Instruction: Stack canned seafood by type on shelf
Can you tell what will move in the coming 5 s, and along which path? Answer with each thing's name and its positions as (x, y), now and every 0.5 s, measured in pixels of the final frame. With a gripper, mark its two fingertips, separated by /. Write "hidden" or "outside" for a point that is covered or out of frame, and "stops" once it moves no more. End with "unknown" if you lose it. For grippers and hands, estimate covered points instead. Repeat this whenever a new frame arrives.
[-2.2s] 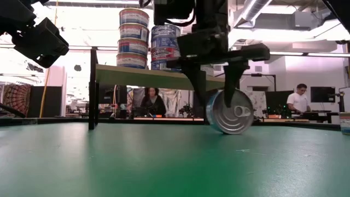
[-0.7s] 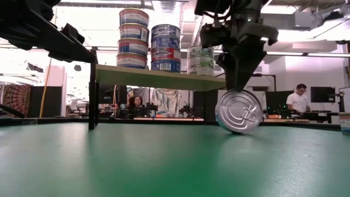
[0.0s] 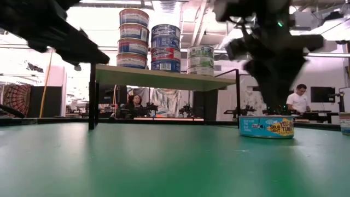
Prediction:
teal yellowfin tuna can: (266, 127) (238, 126) (202, 126) (168, 109) (153, 100) (165, 111) (165, 107) (164, 108) (164, 108) (164, 108) (150, 109)
robot's left gripper: (110, 56)/(100, 46) (151, 108)/(147, 106) (152, 118)/(150, 123) (159, 119)/(155, 122) (154, 123)/(150, 126) (150, 114)/(145, 115) (168, 90)/(165, 88) (154, 105)/(149, 106) (142, 63)/(137, 57) (142, 72)/(142, 66) (129, 59)/(133, 57)
robot's right gripper: (278, 102)/(265, 102) (269, 126)/(257, 122) (229, 104)/(222, 104) (201, 122)/(199, 122) (158, 80)/(162, 86) (167, 102)/(171, 104) (181, 109)/(183, 111) (178, 107)/(180, 109) (191, 94)/(198, 94) (189, 109)/(198, 112) (162, 113)/(175, 115)

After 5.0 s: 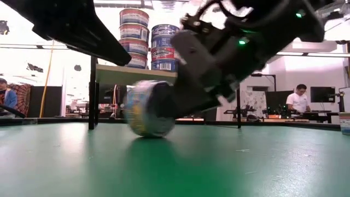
teal yellowfin tuna can: (150, 109) (143, 109) (136, 108) (135, 108) (135, 108) (136, 108) (139, 106) (142, 105) (159, 31) (170, 2) (172, 6)
robot's left gripper: (129, 59)/(133, 57) (118, 78)/(122, 78) (127, 46)/(132, 40) (108, 74)/(111, 69) (104, 100)/(115, 95) (116, 107)/(128, 104) (127, 109)/(137, 114) (145, 92)/(147, 96) outside outside outside/(171, 7)
robot's right gripper: (162, 113)/(175, 115) (171, 119)/(182, 116) (193, 131)/(201, 123) (196, 132)/(204, 123) (196, 100)/(204, 93) (196, 101)/(204, 94) (199, 104)/(206, 96) (202, 104)/(209, 97) (215, 104)/(222, 97) stops

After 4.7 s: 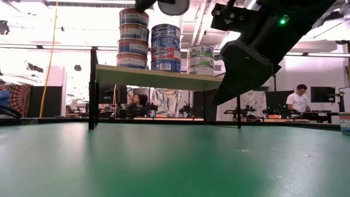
teal yellowfin tuna can: (173, 3) (173, 8) (175, 10) (170, 17) (168, 20) (169, 19) (168, 18) stops
robot's left gripper: outside outside/(177, 0) outside/(180, 6) (174, 12)/(175, 19) (170, 17)/(170, 24) (170, 13)/(172, 22) (168, 10)/(170, 17) (165, 15)/(166, 21) (164, 16)/(166, 22) (164, 17)/(166, 22) (165, 13)/(167, 17)

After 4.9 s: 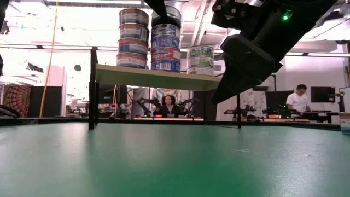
olive green label can: hidden hidden hidden hidden hidden hidden hidden hidden (166, 128) (165, 128) (148, 112)
robot's left gripper: (165, 14)/(166, 18) (163, 18)/(164, 21) (163, 18)/(164, 22) (163, 10)/(165, 12) (166, 1)/outside (121, 42)/(99, 36) (101, 78)/(74, 80) (101, 81)/(78, 81) (110, 76)/(92, 73) (121, 112)/(111, 113) (139, 129)/(131, 133)
robot's right gripper: (213, 100)/(221, 94) (213, 100)/(221, 94) (213, 100)/(221, 94) (213, 100)/(221, 94) (241, 96)/(246, 89) (293, 84)/(289, 83) outside outside (224, 80)/(223, 87) (211, 122)/(211, 124) (181, 117)/(185, 120)

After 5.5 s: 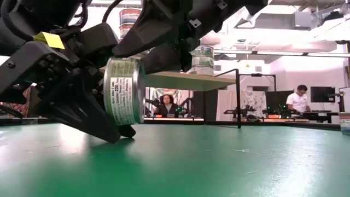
olive green label can: (125, 91) (126, 91) (118, 101) (129, 103) (144, 105) (214, 104) (264, 105) (282, 106) (281, 106) (261, 104) (220, 56)
robot's left gripper: (139, 130)/(127, 132) (133, 135)/(121, 135) (107, 131)/(85, 119) (118, 123)/(101, 114) (130, 113)/(119, 106) (128, 114)/(115, 107) (123, 114)/(105, 104) (120, 116)/(100, 105) (117, 120)/(96, 110) (128, 82)/(110, 68) (124, 39)/(104, 26)
robot's right gripper: (119, 54)/(133, 75) (121, 59)/(135, 78) (130, 73)/(143, 89) (118, 55)/(132, 74) (106, 35)/(120, 60) (122, 47)/(134, 70) outside/(228, 31) (270, 44)/(246, 64) (302, 84)/(267, 94) (265, 87)/(253, 92) (206, 21)/(201, 32)

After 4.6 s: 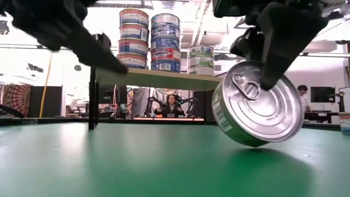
olive green label can: (258, 103) (220, 56) hidden (167, 4) (166, 4) (163, 7) (161, 10) (163, 10) stops
robot's left gripper: (128, 70)/(111, 55) (123, 38)/(104, 26) (119, 40)/(102, 35) (118, 44)/(100, 42) (118, 46)/(99, 44) (118, 47)/(99, 44) (116, 50)/(98, 49) (116, 51)/(97, 49) (114, 57)/(96, 53) (115, 54)/(98, 50) (115, 54)/(98, 50)
robot's right gripper: (262, 87)/(250, 92) (196, 8)/(192, 20) outside outside/(176, 9) (173, 0)/(177, 12) outside/(175, 10) (166, 9)/(170, 21) (169, 12)/(174, 24) (170, 10)/(175, 25) (171, 5)/(176, 23) outside/(181, 18)

